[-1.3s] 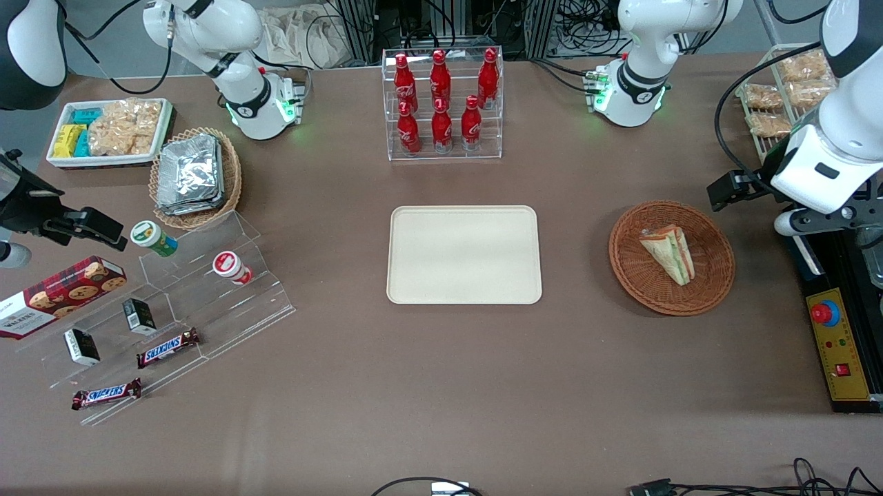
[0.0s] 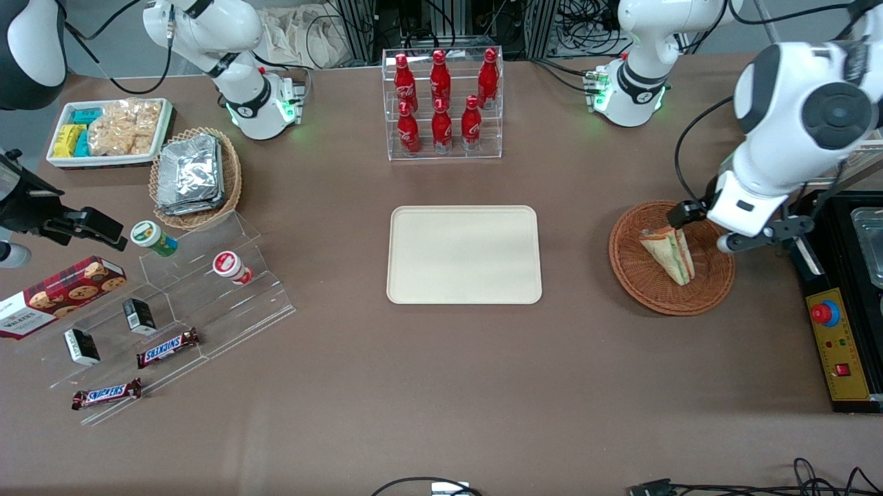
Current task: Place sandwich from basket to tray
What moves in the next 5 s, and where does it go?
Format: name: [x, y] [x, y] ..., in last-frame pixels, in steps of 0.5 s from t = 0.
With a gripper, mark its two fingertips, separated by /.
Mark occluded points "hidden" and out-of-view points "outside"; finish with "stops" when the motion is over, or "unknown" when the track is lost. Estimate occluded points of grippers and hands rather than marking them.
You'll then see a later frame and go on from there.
wrapped triangular sandwich: [669, 254] [669, 254] [669, 254] [669, 254] [670, 255] [699, 242] [740, 224] [682, 224] [587, 227] [547, 242] [529, 266]
gripper: [678, 225]/[725, 212] [678, 229]/[717, 215] [663, 248]/[696, 233] [656, 253]/[686, 239] [664, 251]/[675, 246] [692, 238]/[698, 235] [758, 203]/[766, 201] [690, 208]/[698, 207] [559, 185]/[566, 185] [540, 219]/[546, 219] [525, 248]/[530, 249]

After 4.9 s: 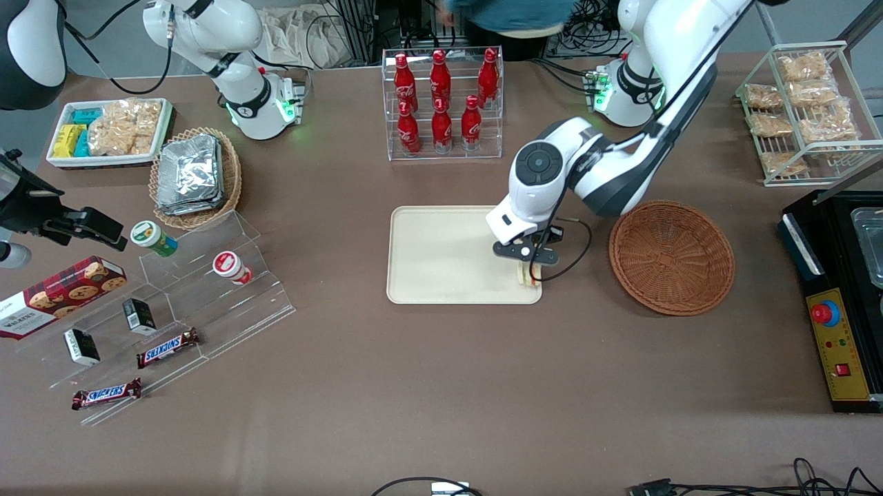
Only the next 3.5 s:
gripper: [526, 242]/[532, 243] [514, 254]/[520, 255] [505, 254]/[527, 256] [514, 251]/[554, 252] [625, 245]/[675, 247] [711, 228]/[767, 225] [707, 210]/[761, 207] [713, 209]/[767, 207]

